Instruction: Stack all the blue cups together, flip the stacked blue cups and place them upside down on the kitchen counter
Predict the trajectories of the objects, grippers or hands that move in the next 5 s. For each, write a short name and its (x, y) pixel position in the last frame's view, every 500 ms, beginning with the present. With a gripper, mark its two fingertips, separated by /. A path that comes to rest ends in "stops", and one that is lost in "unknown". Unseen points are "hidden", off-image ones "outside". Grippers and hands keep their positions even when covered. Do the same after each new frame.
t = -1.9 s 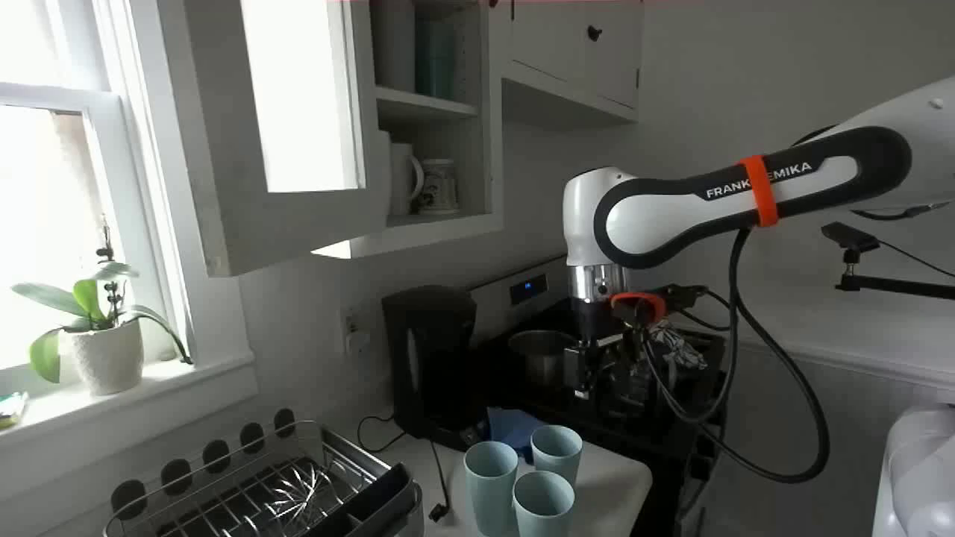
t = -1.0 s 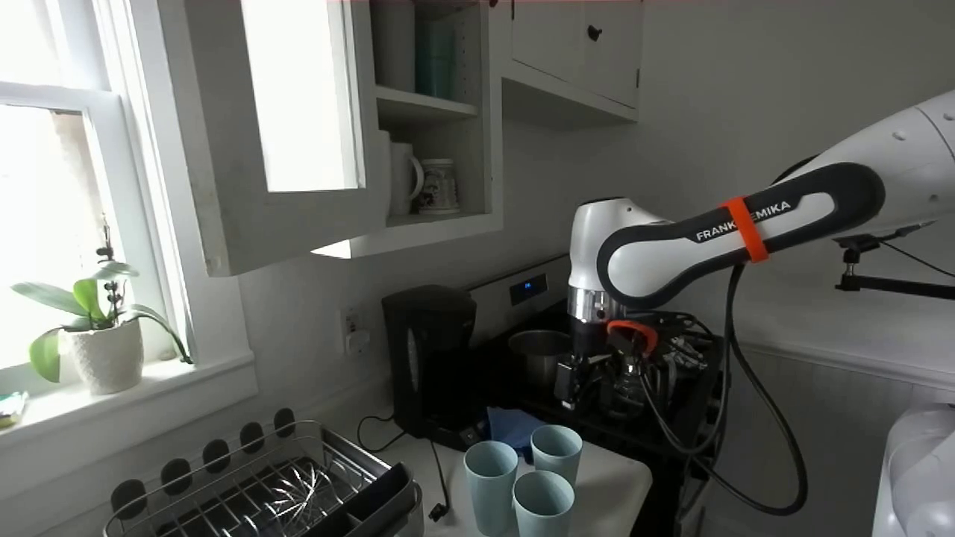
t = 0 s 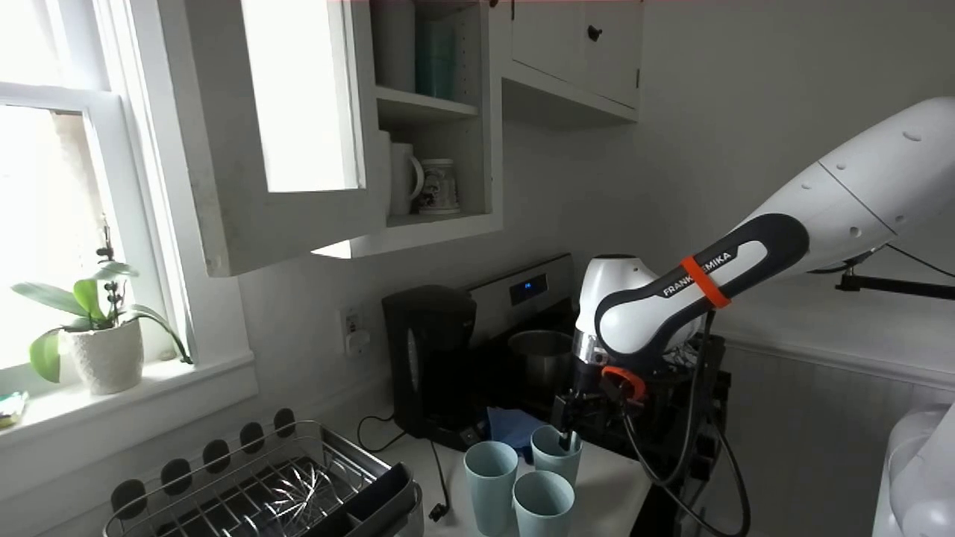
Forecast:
light blue cup: (555, 461) (555, 461) (560, 459) (569, 443) (572, 400) (551, 402) (550, 433) (548, 456) (545, 471) (543, 487) (543, 496)
gripper: (597, 437)/(565, 447) (585, 450)/(570, 453) (578, 451)/(577, 451) (587, 431)/(585, 432) (586, 377)/(585, 378) (560, 379)/(559, 380) (555, 408)/(554, 409) (553, 429)/(553, 430) (550, 454)/(550, 455) (546, 468)/(545, 470) (546, 466)/(545, 471)

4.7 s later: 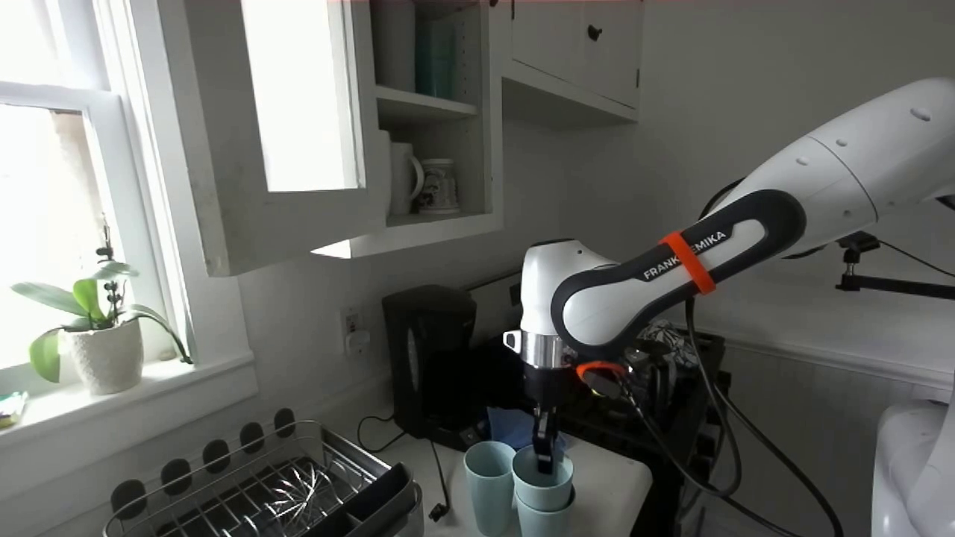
light blue cup: (542, 494) (544, 498) (546, 502) (549, 497) (553, 447) (540, 418) (516, 419) (498, 431) (485, 451) (472, 472) (485, 474)
light blue cup: (543, 513) (545, 512) (546, 512) (549, 505) (553, 455) (539, 427) (514, 428) (498, 440) (486, 460) (475, 480) (485, 483)
gripper: (546, 469)/(545, 470) (548, 461)/(546, 474) (550, 473)/(549, 476) (550, 472)/(550, 475) (565, 418)/(564, 420) (556, 359)/(555, 361) (530, 381)/(529, 382) (518, 408)/(517, 409) (517, 425)/(516, 426) (520, 421)/(510, 434) (515, 419)/(496, 438)

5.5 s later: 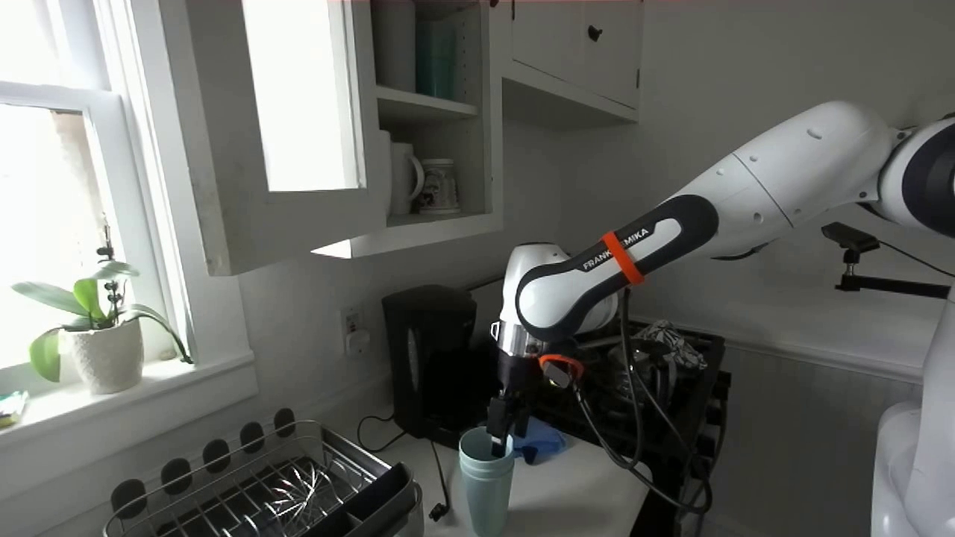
light blue cup: (486, 473) (500, 470) (518, 450) (521, 446) (522, 444) (522, 469) (522, 475) (522, 476) (522, 476) (522, 476) (533, 477)
light blue cup: (486, 482) (498, 478) (516, 458) (520, 453) (522, 450) (522, 465) (522, 468) (522, 468) (522, 468) (522, 468) (532, 471)
light blue cup: (486, 491) (497, 485) (515, 465) (520, 460) (522, 456) (522, 461) (522, 462) (522, 461) (522, 461) (522, 461) (531, 463)
gripper: (520, 436)/(499, 455) (525, 450)/(513, 460) (535, 434)/(531, 437) (543, 417)/(540, 420) (533, 422)/(530, 427) (538, 437)/(526, 463) (542, 429)/(521, 466) (554, 422)/(522, 445) (562, 429)/(521, 436) (551, 449)/(508, 443) (551, 465)/(510, 460)

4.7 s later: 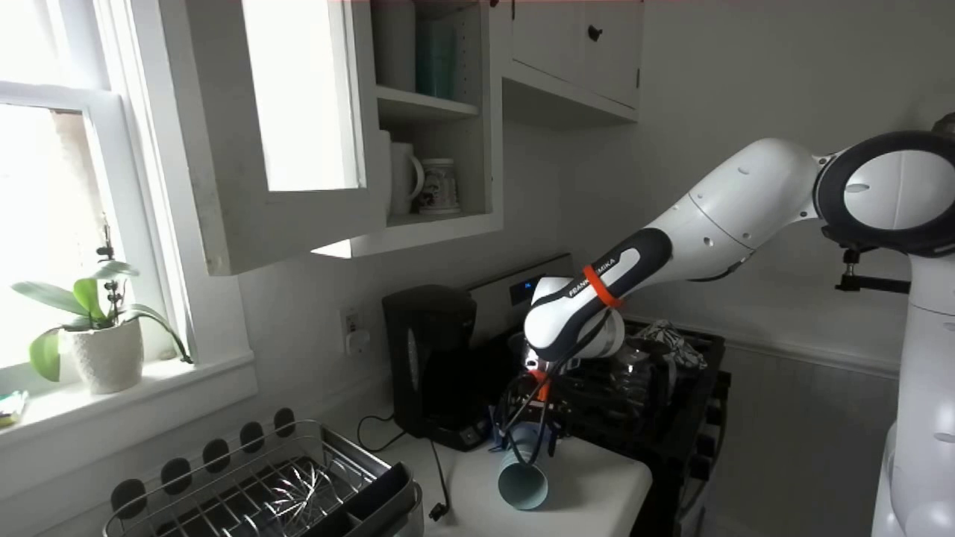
light blue cup: (522, 476) (536, 478) (537, 475) (538, 464) (546, 458) (551, 470) (551, 490) (553, 489) (561, 491) (566, 490) (575, 474)
light blue cup: (522, 468) (535, 472) (535, 467) (537, 456) (544, 452) (549, 463) (550, 482) (553, 482) (560, 484) (565, 482) (573, 466)
light blue cup: (522, 461) (533, 464) (534, 460) (535, 449) (543, 446) (548, 457) (548, 475) (553, 474) (559, 476) (563, 475) (572, 459)
gripper: (549, 455)/(506, 449) (550, 465)/(512, 461) (550, 464)/(509, 464) (552, 439)/(511, 441) (560, 426)/(520, 427) (568, 426)/(529, 428) (569, 440)/(528, 442) (571, 447)/(528, 449) (576, 458)/(541, 458) (575, 459)/(544, 458) (585, 431)/(552, 432)

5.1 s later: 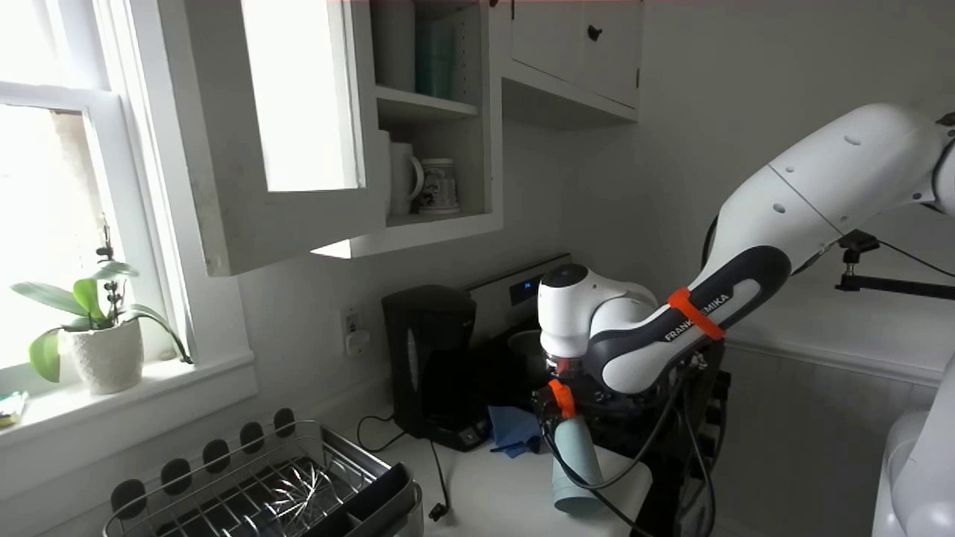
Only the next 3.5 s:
light blue cup: (576, 471) (583, 454) (583, 443) stops
light blue cup: (575, 464) (582, 447) (583, 437) stops
light blue cup: (573, 456) (581, 439) (583, 431) stops
gripper: (586, 428)/(554, 429) (593, 413)/(561, 416) (593, 402)/(561, 404) (594, 401)/(562, 403) (598, 400)/(558, 402) (598, 389)/(554, 389) (600, 361)/(555, 362) (627, 345)/(580, 349)

